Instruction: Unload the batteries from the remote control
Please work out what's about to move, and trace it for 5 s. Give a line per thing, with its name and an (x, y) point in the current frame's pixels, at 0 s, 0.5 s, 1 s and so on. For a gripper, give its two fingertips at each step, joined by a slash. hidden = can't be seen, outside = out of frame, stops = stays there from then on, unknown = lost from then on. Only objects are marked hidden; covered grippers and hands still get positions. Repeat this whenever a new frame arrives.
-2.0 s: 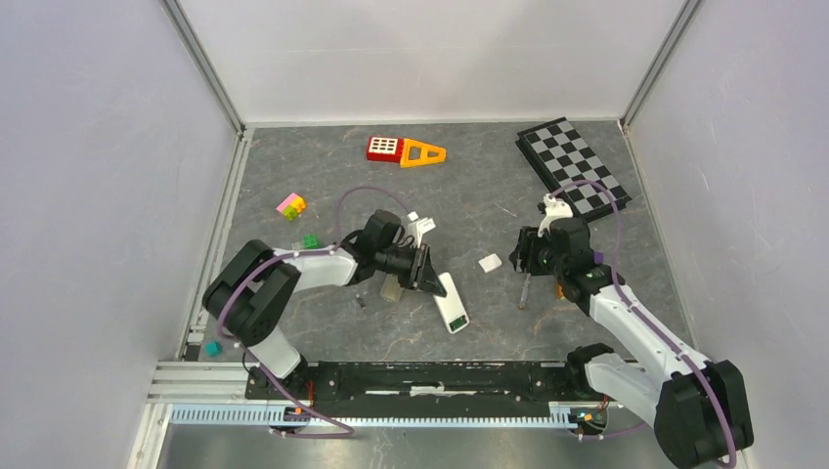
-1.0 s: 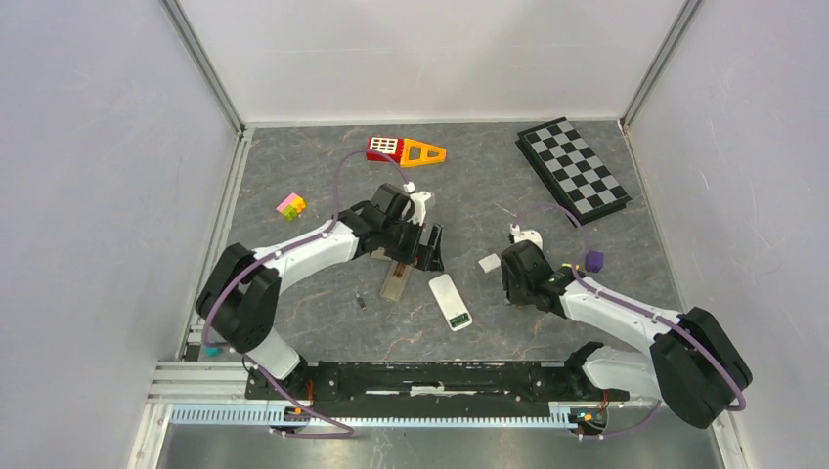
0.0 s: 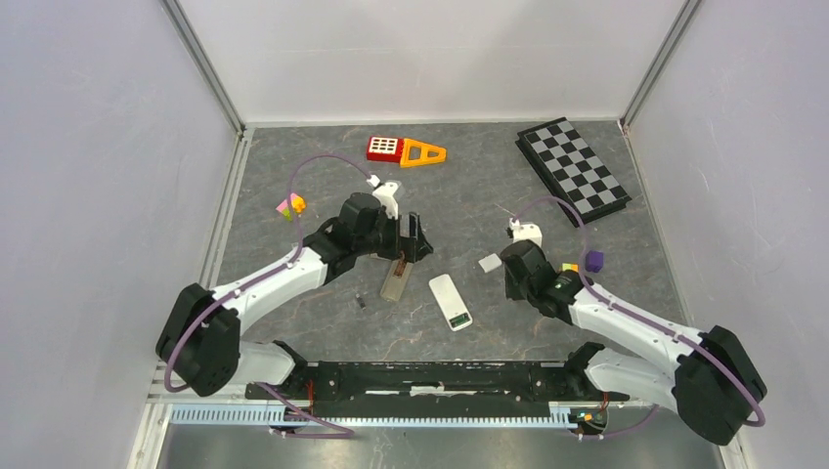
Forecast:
clear-handled screwdriver: hidden (500, 245) (476, 238) (447, 260) (441, 277) (437, 284) (439, 282) (442, 277) (454, 263) (460, 257) (460, 258)
robot's left gripper: (403, 243)/(431, 249) (407, 228)/(433, 235) (418, 221)/(440, 229) (427, 238)/(438, 251) (422, 265)/(428, 276) (422, 273)/(424, 279) (421, 278)/(421, 278) (425, 274)/(425, 274) (431, 253)/(431, 253) stops
robot's right gripper: (511, 281)/(511, 281) (511, 258)/(511, 258) (487, 256)/(487, 256) (467, 276)/(467, 276) (460, 288)/(460, 288) (457, 296)/(457, 296) (456, 298)/(456, 298) (457, 299)/(467, 270) (466, 282)/(477, 265) (464, 269)/(469, 254) (464, 261)/(465, 252)

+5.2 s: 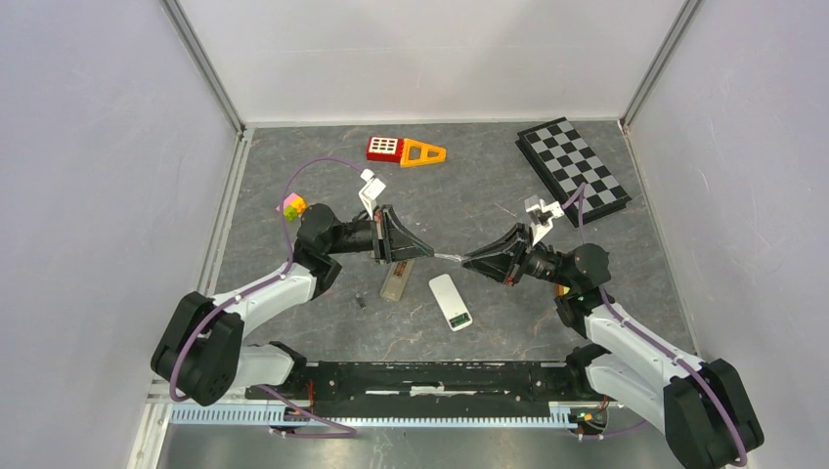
clear-handled screwdriver: (460, 258) (460, 259) (470, 262) (487, 267) (496, 269) hidden hidden hidden hidden hidden hidden
robot's left gripper: (434, 251)/(434, 251) (433, 253)/(433, 253) (433, 250)/(434, 256) (394, 232)/(416, 237) (396, 259)/(425, 256) (415, 285)/(449, 280) (427, 289)/(459, 276) (429, 293)/(449, 286) stops
robot's right gripper: (463, 259)/(464, 257) (463, 262)/(464, 252) (463, 259)/(463, 256) (483, 253)/(485, 251) (504, 279)/(506, 278) (507, 290)/(510, 288) (503, 299)/(505, 297) (491, 305)/(493, 304) (482, 316)/(485, 314) (480, 317)/(482, 315) (477, 321)/(479, 318)

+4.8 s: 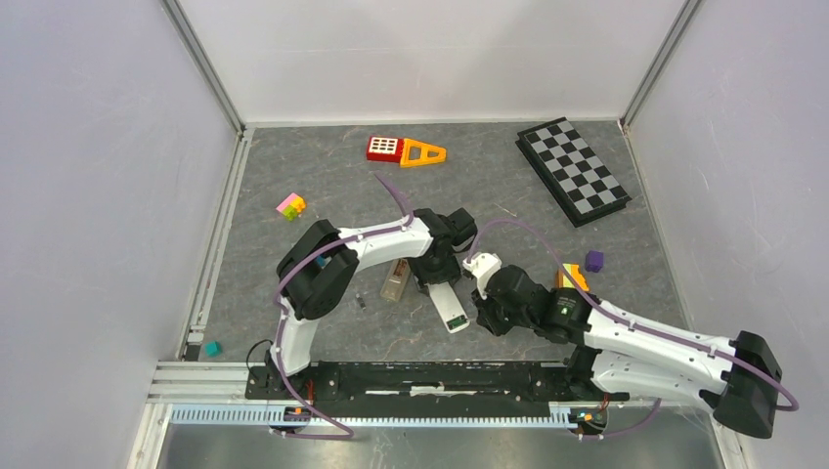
white remote control: (447, 304) (441, 304) (437, 303) (448, 293) (451, 291) (453, 290) (453, 290) (453, 290) (447, 290) (439, 289) (438, 289)
clear-handled screwdriver: hidden hidden (482, 317) (455, 319) hidden hidden hidden hidden hidden (475, 312) (457, 315)
green battery: (457, 324) (450, 323) (442, 323) (454, 312) (457, 311) (460, 310) (460, 310) (460, 310) (452, 310) (442, 310) (402, 339)
green battery: (455, 320) (448, 320) (440, 319) (453, 308) (456, 307) (459, 306) (459, 306) (459, 306) (451, 305) (442, 305) (442, 304)
robot's left gripper: (429, 293)/(449, 285) (427, 290)/(446, 283) (423, 287)/(443, 281) (435, 277)/(454, 269) (437, 275)/(455, 267) (436, 275)/(456, 267) (436, 275)/(455, 268) (436, 275)/(455, 268) (435, 276)/(454, 268) (425, 276)/(444, 269) (423, 276)/(442, 268)
robot's right gripper: (478, 320)/(481, 318) (475, 319)/(477, 317) (469, 318)/(471, 317) (456, 315)/(457, 314) (483, 299)/(486, 297) (488, 307)/(491, 305) (482, 298)/(485, 296) (483, 304)/(486, 302) (479, 308)/(481, 306) (468, 311)/(471, 310) (451, 317)/(453, 316)

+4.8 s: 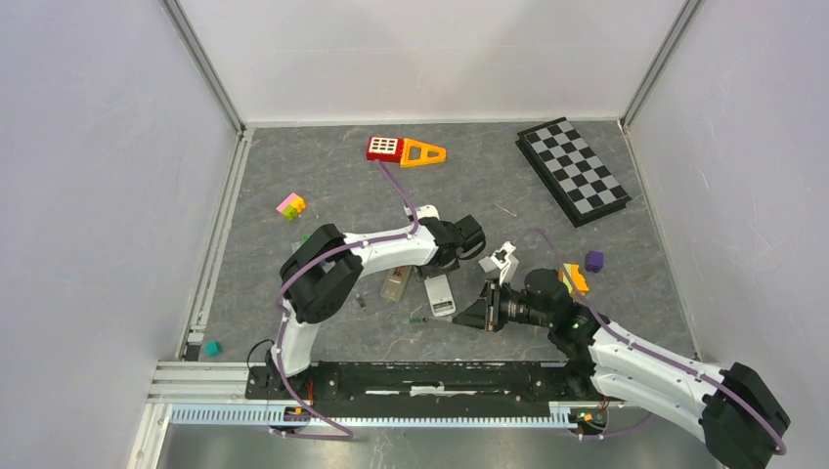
clear-handled screwdriver: (452, 319) (466, 309) (475, 312) (474, 310) (473, 308) (467, 309) (465, 309) (461, 308) (458, 305) (465, 308) (455, 307)
green battery: (418, 320) (375, 370) (363, 384) stops
robot's right gripper: (454, 318)/(456, 317) (464, 307)/(466, 306) (470, 313)/(473, 312) (469, 308)/(472, 307) (469, 308)/(472, 308) (463, 312)/(465, 313) (463, 310)/(465, 311) (457, 310)/(460, 309) (455, 306)/(457, 305) (466, 308)/(469, 307) (458, 311)/(461, 309)

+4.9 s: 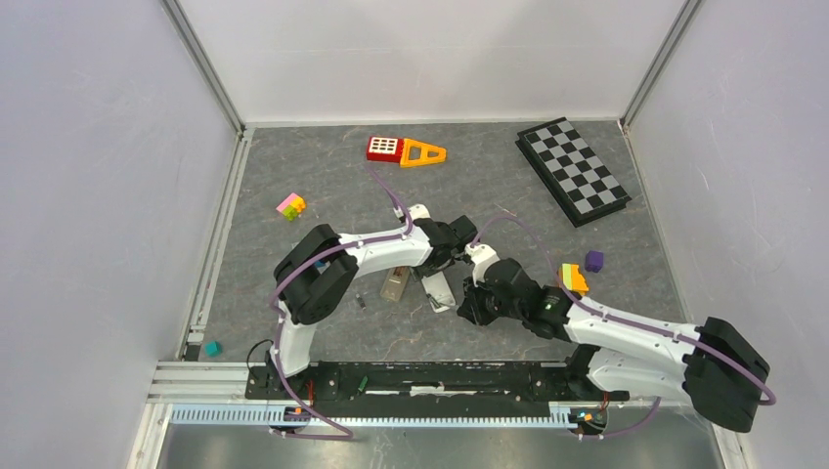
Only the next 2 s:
clear-handled screwdriver: (455, 307) (456, 307) (512, 291) (528, 275) (512, 281)
green battery: (439, 303) (389, 322) (345, 342) (319, 352) (319, 352)
robot's left gripper: (419, 273)/(437, 264) (419, 273)/(437, 265) (422, 274)/(455, 267) (417, 254)/(450, 253) (369, 244)/(403, 238)
robot's right gripper: (459, 311)/(461, 309) (455, 307)/(457, 305) (506, 283)/(509, 282) (523, 270)/(527, 271) (506, 278)/(523, 278)

